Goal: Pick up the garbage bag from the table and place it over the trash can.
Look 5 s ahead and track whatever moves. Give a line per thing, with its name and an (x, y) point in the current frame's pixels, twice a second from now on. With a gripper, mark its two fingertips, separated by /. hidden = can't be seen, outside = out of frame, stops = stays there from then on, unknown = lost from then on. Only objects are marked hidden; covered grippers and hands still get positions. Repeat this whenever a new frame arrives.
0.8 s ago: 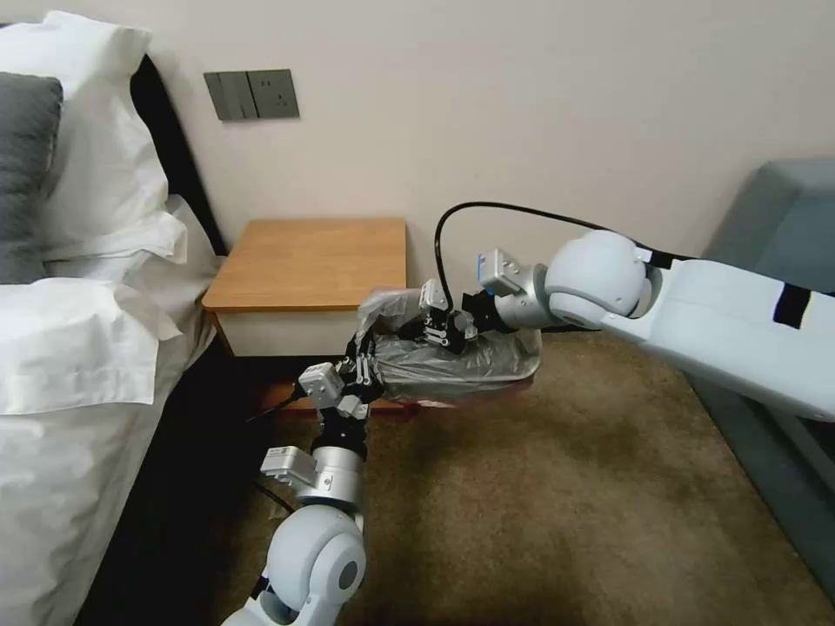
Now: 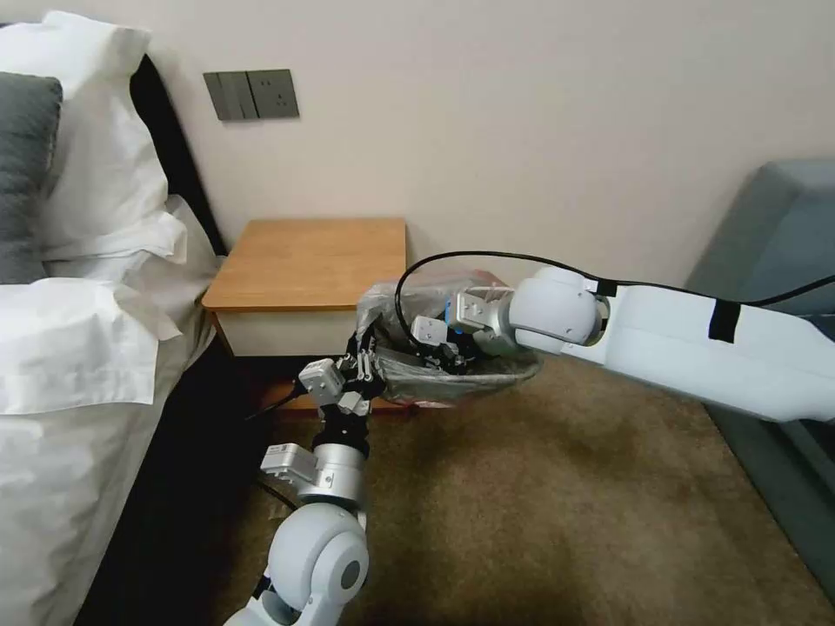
lined trash can: (447, 342) (449, 342) (445, 356) (440, 380) (436, 417) (441, 426) (435, 440) (429, 453) (423, 457) stops
robot's left gripper: (362, 323)/(368, 321) (363, 323)/(369, 321) (363, 328)/(368, 326) (360, 363)/(365, 361) (364, 393)/(369, 391) (370, 406)/(375, 403) (369, 423)/(374, 420) (357, 433)/(380, 424) (332, 441)/(383, 426) (333, 441)/(383, 424) (331, 450)/(379, 427)
robot's right gripper: (412, 360)/(412, 360) (416, 349)/(416, 349) (410, 348)/(410, 348) (397, 326)/(397, 326) (524, 305)/(504, 314) (586, 337)/(526, 351) (616, 354)/(548, 360) (619, 349)/(550, 354) (615, 347)/(548, 351) (609, 352)/(542, 356) (599, 356)/(534, 360)

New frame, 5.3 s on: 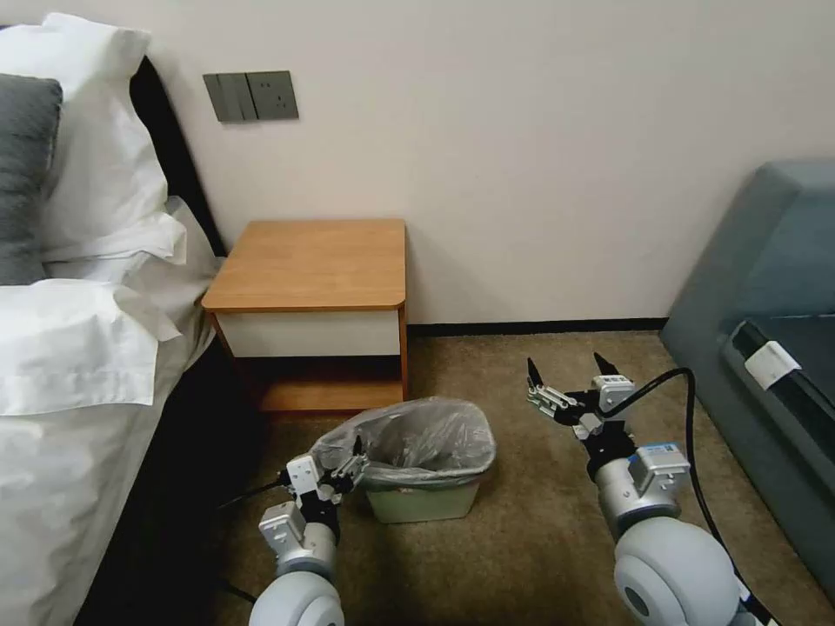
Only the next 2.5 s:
robot's left gripper: (310, 457)/(361, 437) (288, 444)/(340, 425) (220, 376)/(289, 372) (178, 443)/(255, 434) (208, 461)/(287, 451) (207, 459)/(287, 450)
robot's right gripper: (596, 357)/(531, 361) (590, 358)/(526, 363) (624, 374)/(557, 380) (637, 404)/(563, 404) (652, 399)/(573, 397) (651, 399)/(573, 398)

